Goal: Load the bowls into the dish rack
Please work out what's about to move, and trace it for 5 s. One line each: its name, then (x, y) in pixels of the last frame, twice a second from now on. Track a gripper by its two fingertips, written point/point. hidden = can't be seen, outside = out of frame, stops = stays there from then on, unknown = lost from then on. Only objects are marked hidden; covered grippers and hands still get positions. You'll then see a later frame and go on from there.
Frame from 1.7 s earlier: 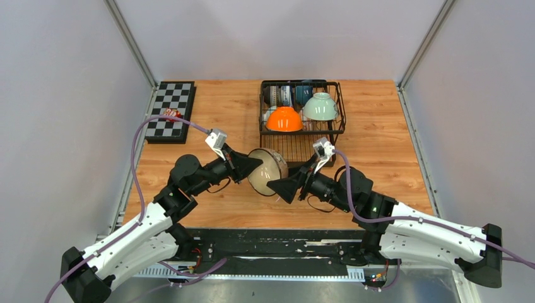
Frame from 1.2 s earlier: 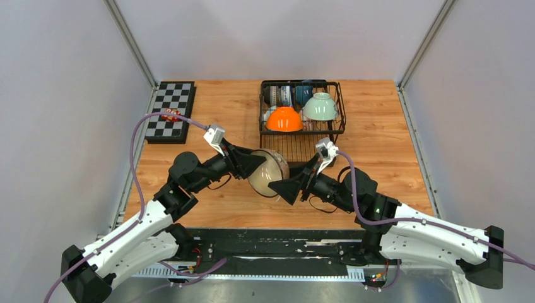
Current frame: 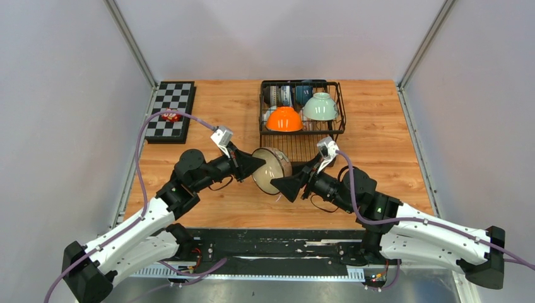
brown bowl with cream interior: (271, 171) (272, 171) (273, 170) (274, 170) (275, 169) (276, 171) (278, 172) (279, 169) stops
robot's left gripper: (264, 159)/(264, 159) (265, 159)/(266, 160) (267, 159)/(267, 159) (268, 159)/(268, 160) (268, 158)/(269, 159) (266, 156)/(272, 160) (260, 157)/(270, 162) (254, 157)/(266, 162) (243, 158)/(257, 163) (237, 159)/(252, 164) (236, 160)/(251, 165)

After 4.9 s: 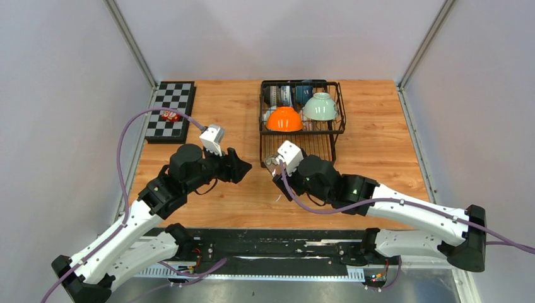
brown bowl with cream interior: (281, 167) hidden (285, 157) (284, 156) (286, 154) (287, 152) stops
robot's left gripper: (236, 159)/(251, 165) (232, 160)/(247, 165) (220, 159)/(237, 165) (212, 162)/(229, 169) stops
robot's right gripper: (278, 182)/(292, 166) (281, 176)/(293, 159) (283, 172)/(291, 153) (281, 170)/(283, 152) (285, 165)/(285, 148) (287, 165)/(287, 147) (288, 162)/(289, 145) (288, 162)/(289, 145) (286, 162)/(288, 143) stops

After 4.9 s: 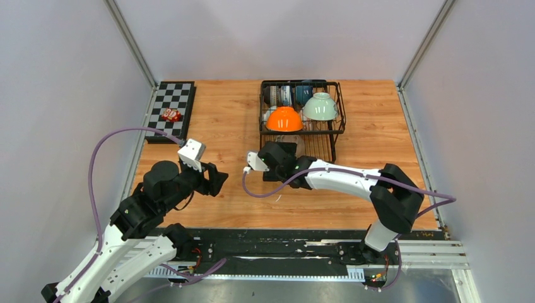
robot's left gripper: (210, 165)/(228, 173) (210, 165)/(228, 173) (208, 164)/(228, 172) (206, 165)/(231, 174) (216, 141)/(242, 149) (227, 108)/(255, 113) (241, 89)/(266, 92) (250, 92)/(269, 94) (256, 96)/(265, 97) (263, 97)/(264, 97) (261, 99)/(262, 99)
robot's right gripper: (285, 166)/(287, 145) (284, 167)/(290, 145) (283, 177)/(297, 155) (286, 176)/(307, 159) (305, 158)/(331, 145) (326, 117)/(358, 110) (339, 101)/(365, 100) (341, 97)/(362, 99) (341, 99)/(351, 100) (342, 99)/(342, 99) (340, 101)/(340, 101)

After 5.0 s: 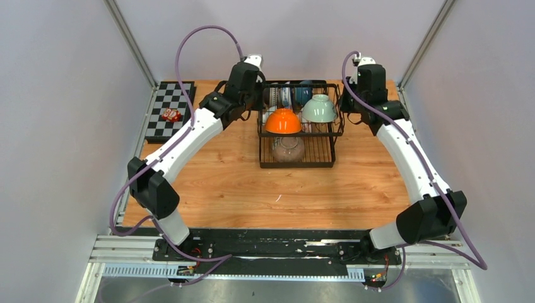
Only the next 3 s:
brown bowl with cream interior: (288, 149) (283, 156) (279, 163) stops
black wire dish rack: (299, 124) (294, 130) (290, 136) stops
orange bowl: (283, 121) (277, 129) (271, 137) stops
pale green bowl: (319, 110) (315, 117) (310, 125) stops
robot's left gripper: (261, 99)/(262, 99) (253, 108)/(255, 108) (249, 113)/(251, 113) (248, 113)/(251, 114) (235, 109)/(251, 111) (218, 115)/(245, 120) (204, 138)/(231, 144)
robot's right gripper: (340, 101)/(340, 101) (333, 110)/(333, 110) (331, 116)/(331, 116) (330, 116)/(335, 116) (331, 111)/(344, 111) (332, 124)/(359, 122) (342, 146)/(368, 147)

